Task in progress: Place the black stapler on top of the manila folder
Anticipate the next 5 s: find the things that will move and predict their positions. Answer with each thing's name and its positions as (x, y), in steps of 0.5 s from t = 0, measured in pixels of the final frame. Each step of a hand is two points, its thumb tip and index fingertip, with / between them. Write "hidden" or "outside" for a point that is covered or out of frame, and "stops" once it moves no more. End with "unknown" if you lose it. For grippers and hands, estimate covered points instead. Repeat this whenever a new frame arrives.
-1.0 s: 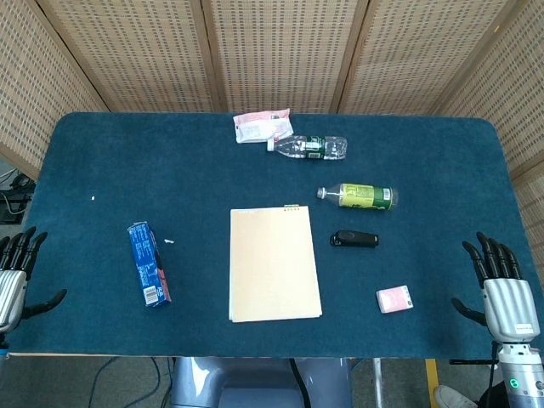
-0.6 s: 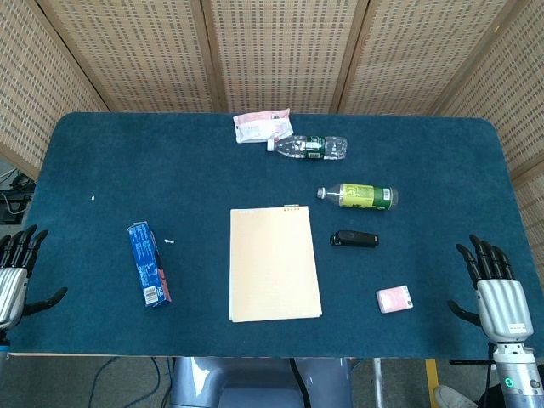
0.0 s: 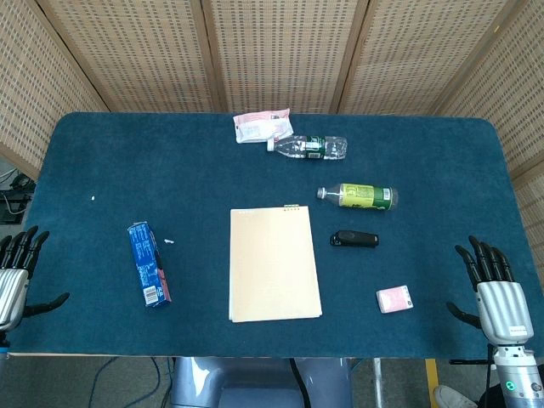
black stapler: (354, 239) (354, 239) (354, 239) (354, 239) (354, 239) (354, 238) (345, 237) (307, 249) (274, 262) (269, 263) (268, 263)
right hand: (447, 303)/(456, 247) (442, 302)/(450, 246) (414, 280)/(411, 231) (379, 263)/(374, 222) (362, 260)/(356, 225) (352, 252)/(355, 227) (332, 245)/(348, 231) (293, 259)/(310, 240) (261, 273)/(272, 252) (272, 277)/(263, 248) (307, 274)/(290, 222)

